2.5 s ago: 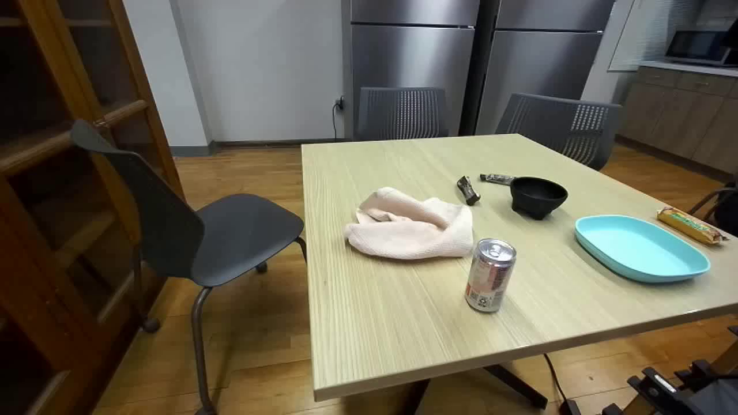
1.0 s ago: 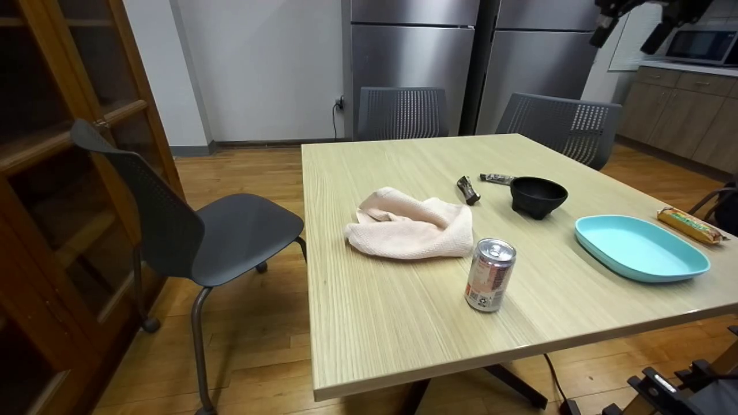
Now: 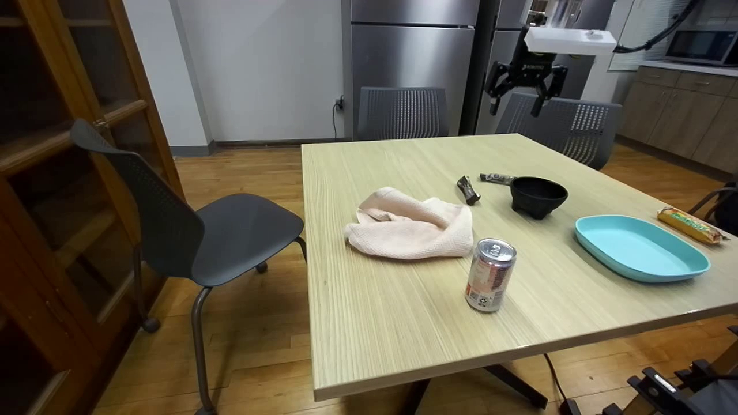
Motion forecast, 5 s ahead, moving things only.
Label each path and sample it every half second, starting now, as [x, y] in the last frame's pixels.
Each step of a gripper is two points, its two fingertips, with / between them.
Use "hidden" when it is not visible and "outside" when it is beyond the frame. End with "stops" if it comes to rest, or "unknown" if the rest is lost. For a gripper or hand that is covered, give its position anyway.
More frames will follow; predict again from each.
dark brown snack bar: [468, 190] [468, 190] [468, 190] [468, 190] [468, 190] [468, 190] [468, 190] [469, 190] [472, 187] [469, 176] [477, 176]
gripper: [532, 114]/[495, 114] [527, 132]/[490, 133] [527, 131]/[490, 132] [512, 135]/[477, 139] [496, 159]/[463, 163] [490, 177]/[458, 181] [491, 187]/[460, 191] [483, 190]/[464, 192] [475, 191]/[471, 192] [472, 179]/[467, 179] [477, 177]/[472, 178]

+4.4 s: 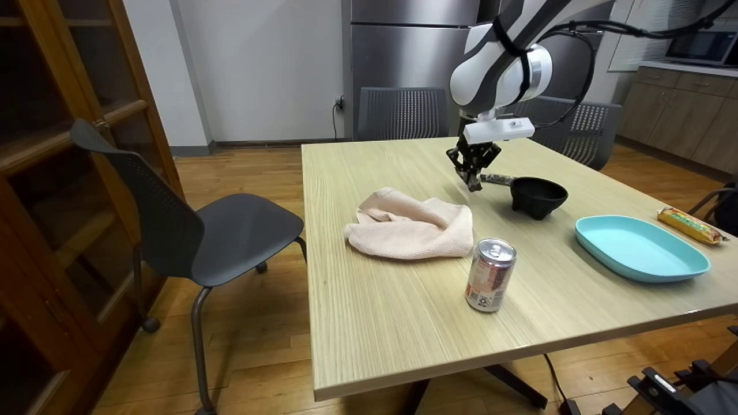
dark brown snack bar: [468, 176] [471, 174] [511, 186] [553, 200] [593, 213] [608, 224] [614, 236] [611, 246] stops
gripper: [472, 182]/[468, 182] [474, 176]/[469, 177] [513, 180]/[508, 181] [560, 191]/[555, 193] [595, 217]/[590, 218] [614, 232]/[609, 233] [623, 233]/[612, 236] [632, 222]/[600, 230] [641, 202]/[611, 217] [671, 201]/[644, 215] [688, 205]/[660, 214]

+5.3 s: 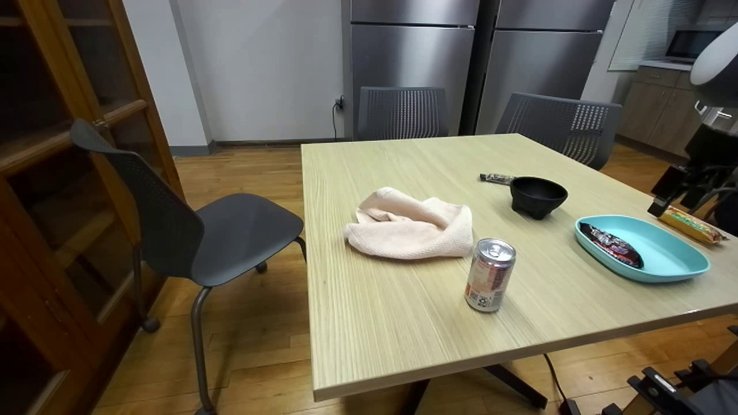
yellow snack bar: [692, 226] [692, 226] [692, 226] [692, 226] [692, 226] [692, 226] [692, 226] [693, 224] [695, 221] [697, 218] [698, 209]
gripper: [684, 206]/[657, 215] [684, 206]/[657, 215] [681, 200]/[652, 208] [670, 186]/[641, 191] [678, 191]/[648, 195] [691, 201]/[660, 204] [706, 216]/[674, 220] [708, 222]/[676, 227] [696, 225]/[681, 227] [697, 221]/[683, 224] [701, 202]/[688, 204]

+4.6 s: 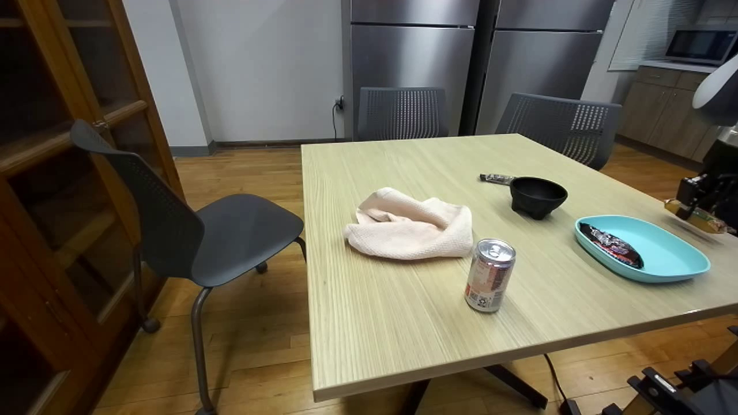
yellow snack bar: [698, 218] [698, 207] [682, 210] [651, 225] [635, 236] [632, 243] [628, 248] stops
gripper: [698, 217]/[684, 219] [700, 200]/[687, 202] [680, 208]/[668, 211] [645, 223]/[634, 227] [629, 235]/[619, 239] [631, 238]/[619, 242] [637, 210]/[612, 218] [635, 173]/[609, 183] [632, 156]/[607, 167] [630, 154]/[606, 165] [620, 132]/[598, 143]

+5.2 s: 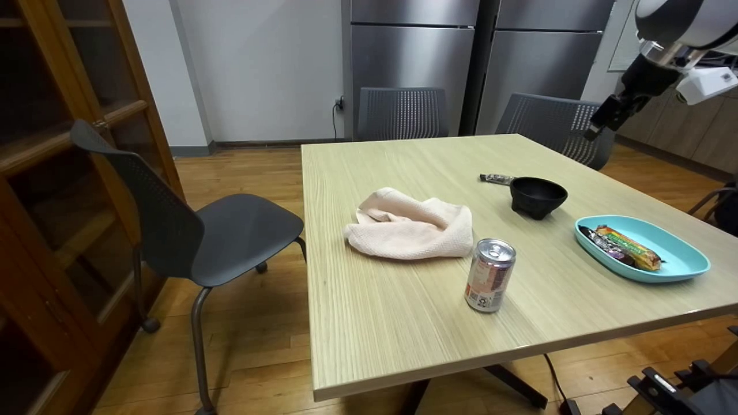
gripper: [610, 128]/[590, 139] [576, 126]/[563, 138] [563, 136]/[550, 149] [551, 143]/[538, 156] [539, 152]/[526, 164] [535, 158]/[520, 170] [535, 158]/[520, 170] [533, 164]/[519, 176] [529, 168]/[515, 180] [525, 170]/[511, 182] [523, 173]/[510, 184]

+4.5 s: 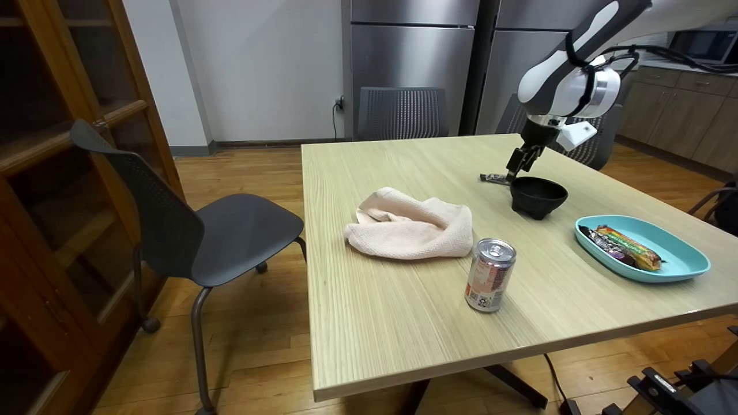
black and silver snack bar: [505, 180] [506, 180] [506, 180] [512, 176] [521, 168] [532, 172] [553, 179] [577, 185] [600, 200] [628, 217] [646, 222]
gripper: [524, 170]/[511, 182] [522, 173]/[509, 184] [517, 179]/[510, 185] [515, 179]/[511, 182] [524, 170]/[519, 172] [534, 175]/[529, 176] [556, 181]/[549, 183] [579, 186]/[573, 188] [601, 200]/[594, 203] [631, 222]/[623, 224] [653, 223]/[645, 225]

